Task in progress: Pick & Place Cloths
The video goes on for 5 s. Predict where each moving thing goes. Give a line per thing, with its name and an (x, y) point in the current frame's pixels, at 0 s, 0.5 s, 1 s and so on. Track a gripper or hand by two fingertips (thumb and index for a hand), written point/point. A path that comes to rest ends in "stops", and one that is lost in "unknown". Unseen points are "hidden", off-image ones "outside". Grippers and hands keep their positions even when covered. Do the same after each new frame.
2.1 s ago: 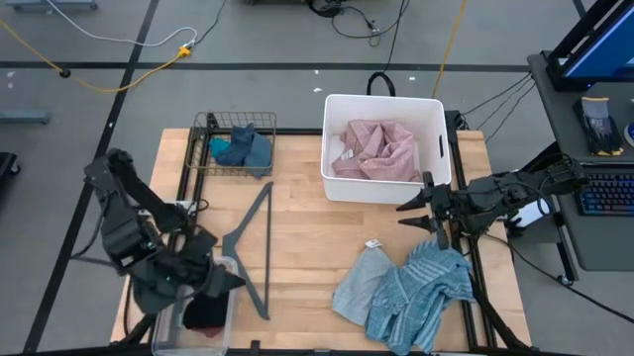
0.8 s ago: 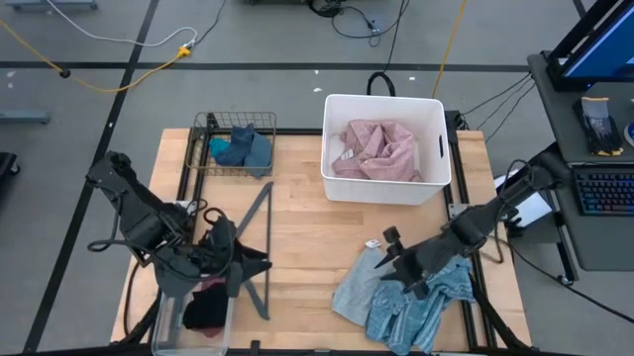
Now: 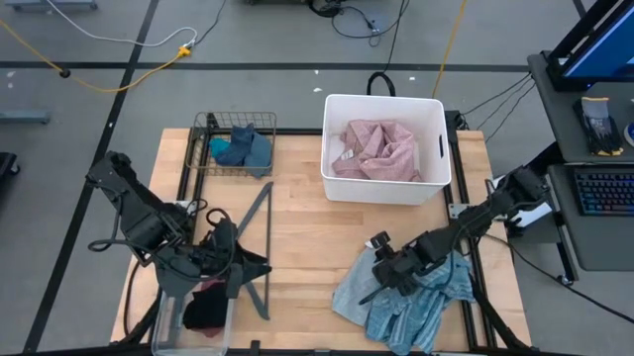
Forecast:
light gray cloth: (365, 286) (365, 286) (365, 286) (360, 288) (356, 289) (350, 283) (344, 274) (335, 271) (330, 270) (331, 275) (316, 274)
robot's left gripper: (269, 261)/(272, 269) (269, 261)/(272, 270) (269, 261)/(272, 270) (269, 261)/(272, 270) (269, 261)/(272, 270) (269, 260)/(272, 270) (282, 253)/(284, 262) (309, 252)/(314, 262) (329, 263)/(337, 279) (336, 277)/(341, 285) (328, 287)/(328, 287)
robot's right gripper: (380, 273)/(376, 264) (376, 271)/(369, 255) (382, 267)/(376, 251) (380, 266)/(377, 257) (369, 265)/(369, 263) (353, 255)/(353, 254) (352, 253)/(351, 252) (341, 254)/(341, 253) (335, 255)/(335, 255) stops

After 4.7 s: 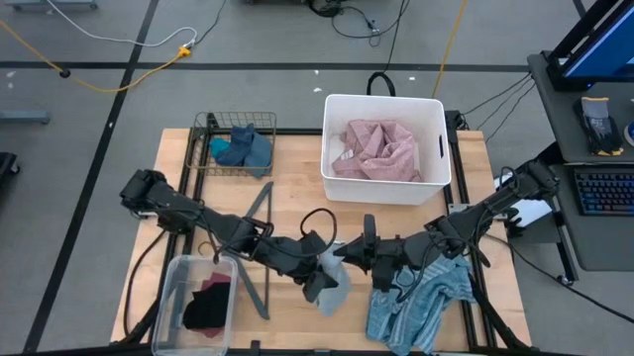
light gray cloth: (332, 279) (305, 270) (262, 279) (219, 289) (185, 297) (188, 301) (191, 305) (193, 309) stops
robot's left gripper: (337, 284)/(338, 285) (308, 285)/(308, 285) (271, 271)/(271, 271) (204, 292)/(204, 292) (190, 314)/(190, 314) (192, 323)/(192, 323) (196, 318)/(196, 318) (190, 315)/(200, 319) (177, 306)/(195, 311) (230, 262)/(237, 270) (241, 246)/(248, 256)
robot's right gripper: (336, 256)/(335, 254) (336, 258)/(335, 248) (337, 248)/(337, 232) (337, 248)/(337, 232) (337, 248)/(337, 232) (337, 248)/(337, 232) (337, 249)/(337, 233) (337, 249)/(337, 233) (339, 256)/(339, 239) (364, 274)/(362, 257) (397, 306)/(390, 289)

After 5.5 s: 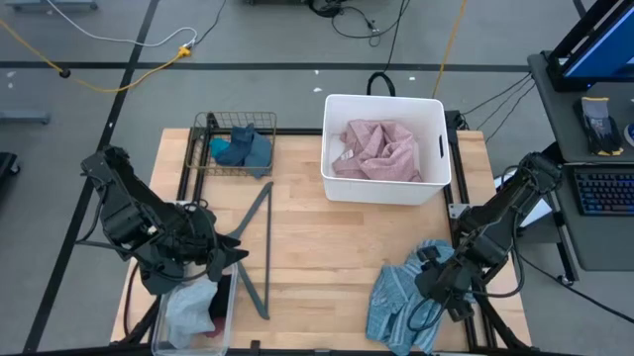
blue striped shirt: (416, 295) (416, 295) (413, 293) (400, 294) (387, 296) (380, 286) (408, 280) (422, 269) (411, 253) (414, 196) (415, 154)
robot's left gripper: (242, 243)/(250, 253) (242, 243)/(249, 253) (242, 242)/(250, 252) (245, 238)/(253, 247) (245, 239)/(253, 248) (247, 241)/(255, 249) (247, 241)/(255, 248) (247, 240)/(255, 247) (250, 233)/(258, 243) (258, 211)/(267, 227) (257, 208)/(266, 224)
robot's right gripper: (433, 304)/(426, 290) (434, 297)/(427, 284) (423, 289)/(418, 277) (412, 280)/(411, 277) (391, 281)/(391, 279) (386, 271)/(386, 269) (428, 256)/(427, 253) (460, 261)/(459, 257) (437, 227)/(437, 223) (440, 176)/(442, 173) (451, 121)/(454, 119)

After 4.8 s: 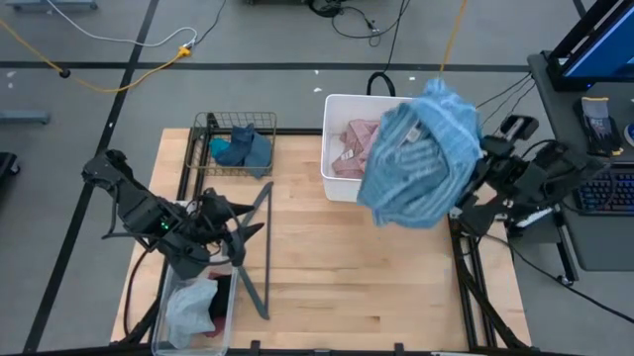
blue striped shirt: (421, 157) (406, 148) (391, 139) (382, 141) (380, 152) stops
robot's left gripper: (256, 207)/(265, 224) (258, 211)/(268, 226) (254, 206)/(263, 222) (242, 194)/(250, 211) (241, 197)/(248, 214) (242, 202)/(247, 217) (257, 209)/(260, 224) (251, 201)/(253, 215) (244, 197)/(245, 211) (242, 196)/(244, 209) (243, 202)/(244, 215)
robot's right gripper: (454, 139)/(456, 136) (413, 106)/(415, 103) (377, 98)/(379, 96) (379, 126)/(380, 124) (374, 142)/(378, 135) (375, 142)/(384, 127) (380, 172)/(384, 155) (386, 203)/(386, 186) (407, 206)/(405, 189) (413, 210)/(411, 195) (413, 213)/(411, 197)

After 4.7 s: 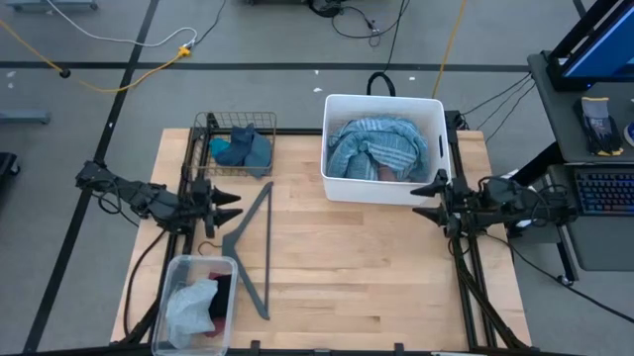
gloved human hand: outside outside outside outside outside outside outside outside outside (597, 249)/(569, 250) (590, 238)/(564, 240)
robot's left gripper: (242, 198)/(244, 211) (244, 204)/(242, 219) (248, 208)/(247, 224) (252, 212)/(251, 227) (252, 204)/(253, 219) stops
robot's right gripper: (414, 210)/(411, 195) (413, 213)/(411, 196) (412, 228)/(406, 212) (397, 226)/(395, 212) stops

